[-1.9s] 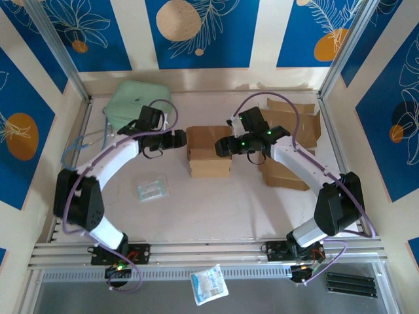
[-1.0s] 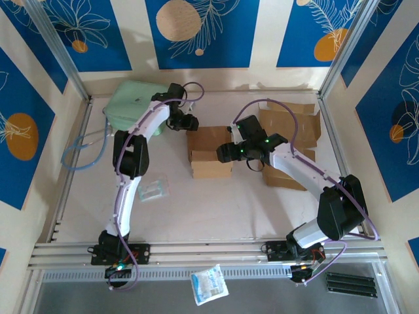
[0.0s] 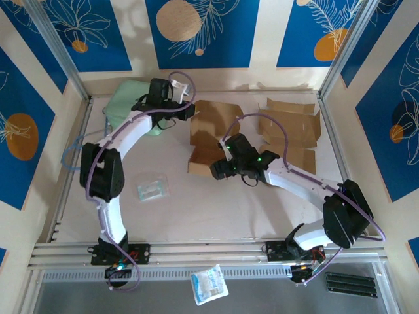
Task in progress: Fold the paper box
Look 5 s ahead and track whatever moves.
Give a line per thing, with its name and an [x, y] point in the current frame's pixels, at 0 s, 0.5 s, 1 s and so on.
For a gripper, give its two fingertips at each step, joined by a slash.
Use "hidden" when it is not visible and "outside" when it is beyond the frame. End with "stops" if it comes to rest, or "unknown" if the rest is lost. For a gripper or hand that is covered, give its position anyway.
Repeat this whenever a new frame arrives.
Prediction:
brown cardboard box: [214, 139] [225, 156] [227, 148] [224, 147] [221, 147] [223, 146] [224, 145] [223, 145] [220, 142] [219, 139] [219, 127]
robot's left gripper: [196, 110]/[196, 110] [197, 124]/[197, 124] [201, 116]/[201, 116] [196, 112]/[207, 116] [191, 111]/[203, 115] [192, 126]/[200, 128] [197, 130]/[205, 131] [197, 134]/[200, 135] [195, 127]/[196, 127] [196, 126]/[197, 126] [197, 118]/[198, 118]
robot's right gripper: [216, 168]/[233, 161] [236, 150]/[258, 145] [241, 126]/[251, 125] [244, 128]/[244, 128] [239, 125]/[239, 125] [238, 124]/[239, 123] [237, 123]/[238, 123] [240, 121]/[240, 121] [239, 124]/[253, 119] [234, 113]/[245, 107] [240, 112]/[241, 112]

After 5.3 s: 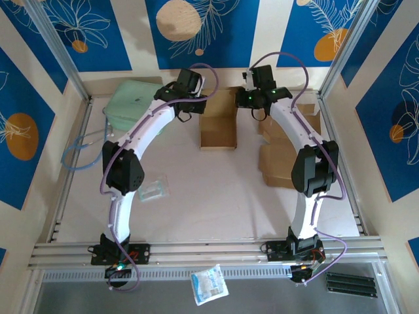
brown cardboard box: [219, 120] [219, 123] [219, 126] [216, 132] [216, 132] [215, 132] [216, 135] [217, 137] [217, 137] [212, 139] [217, 137]
robot's left gripper: [200, 105]/[200, 105] [203, 114]/[203, 114] [197, 122]/[206, 122] [184, 129]/[198, 128] [185, 109]/[197, 104] [188, 117]/[200, 113] [190, 125]/[203, 122] [189, 136]/[202, 132] [198, 131]/[208, 127] [191, 136]/[201, 130] [185, 136]/[199, 128]
robot's right gripper: [239, 100]/[240, 100] [238, 112]/[239, 112] [237, 118]/[239, 117] [234, 122]/[236, 122] [230, 135]/[238, 132] [231, 136]/[250, 134] [231, 122]/[248, 126] [234, 133]/[251, 138] [229, 130]/[242, 134] [222, 136]/[229, 139] [232, 136]/[236, 139]

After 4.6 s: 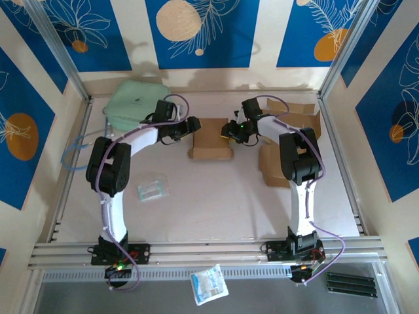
brown cardboard box: [211, 139] [218, 137] [218, 137] [221, 134] [223, 132] [224, 129] [223, 127] [222, 125] [221, 125] [219, 134] [216, 153]
robot's left gripper: [188, 133]/[199, 127] [188, 138]/[202, 129] [205, 133]/[216, 124] [208, 132]/[214, 126] [211, 125]/[216, 120] [210, 125]/[216, 120] [208, 124]/[213, 118] [205, 122]/[211, 115] [196, 116]/[207, 106] [164, 115]/[183, 115] [163, 142]/[182, 143]
robot's right gripper: [223, 136]/[229, 139] [233, 136]/[236, 139] [233, 137]/[236, 139] [235, 135]/[238, 139] [236, 125]/[245, 131] [215, 147]/[228, 128] [214, 139]/[219, 119] [216, 130]/[219, 120] [221, 129]/[225, 120] [221, 143]/[221, 133] [214, 161]/[212, 146]

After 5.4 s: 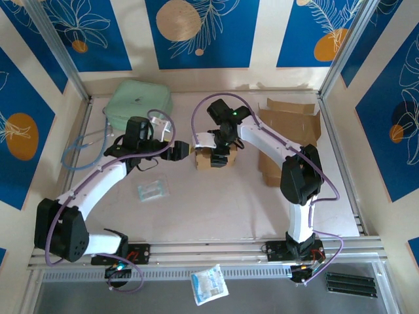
robot's left gripper: [172, 144]/[189, 148] [179, 145]/[194, 156] [187, 141]/[200, 153] [184, 137]/[195, 147] [190, 140]/[192, 142] [194, 142]/[194, 143] [192, 134]/[199, 140] [192, 133]/[202, 141] [193, 133]/[200, 139] [188, 133]/[198, 141] [179, 117]/[189, 124]
robot's right gripper: [214, 164]/[212, 146] [212, 157]/[211, 138] [212, 152]/[212, 138] [212, 150]/[212, 139] [213, 149]/[214, 137] [214, 142]/[217, 130] [215, 140]/[217, 134] [216, 137]/[217, 134] [215, 134]/[215, 133] stops

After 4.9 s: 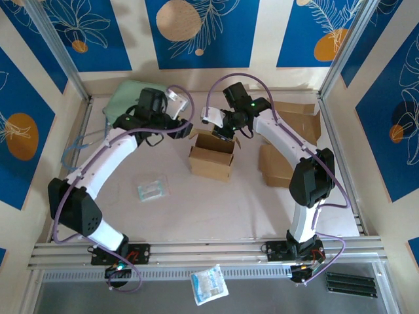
robot's left gripper: [179, 119]/[190, 126] [189, 127]/[197, 132] [191, 130]/[196, 133] [196, 133]/[196, 133] [197, 131]/[197, 131] [196, 131]/[197, 132] [197, 130]/[197, 130] [192, 128]/[201, 131] [187, 146]/[197, 147] [212, 162]/[217, 162] [215, 157]/[220, 158]
robot's right gripper: [214, 133]/[214, 133] [214, 134]/[214, 134] [214, 133]/[214, 133] [213, 134]/[216, 127] [236, 128]/[247, 126] [237, 139]/[244, 139] [239, 140]/[241, 139] [239, 139]/[239, 139] [237, 139]/[237, 139] stops

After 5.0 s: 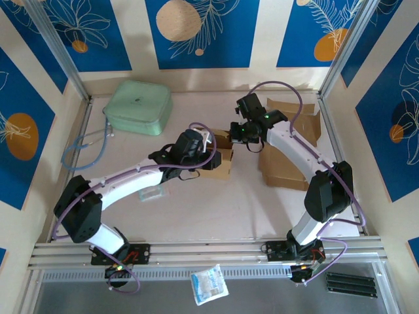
robot's left gripper: [215, 158]/[220, 158] [216, 156]/[221, 156] [216, 155]/[221, 155] [216, 155]/[221, 155] [217, 155]/[221, 155] [217, 154]/[222, 155] [217, 154]/[222, 154] [217, 153]/[222, 154] [199, 145]/[210, 147] [175, 143]/[185, 146] [183, 138]/[192, 141]
robot's right gripper: [235, 138]/[235, 138] [233, 139]/[233, 139] [236, 139]/[236, 139] [235, 141]/[235, 142] [237, 143]/[238, 143] [236, 145]/[236, 145] [233, 152]/[233, 152] [233, 156]/[233, 156] [232, 156]/[233, 156] [234, 153]/[234, 153] [233, 151]/[233, 151]

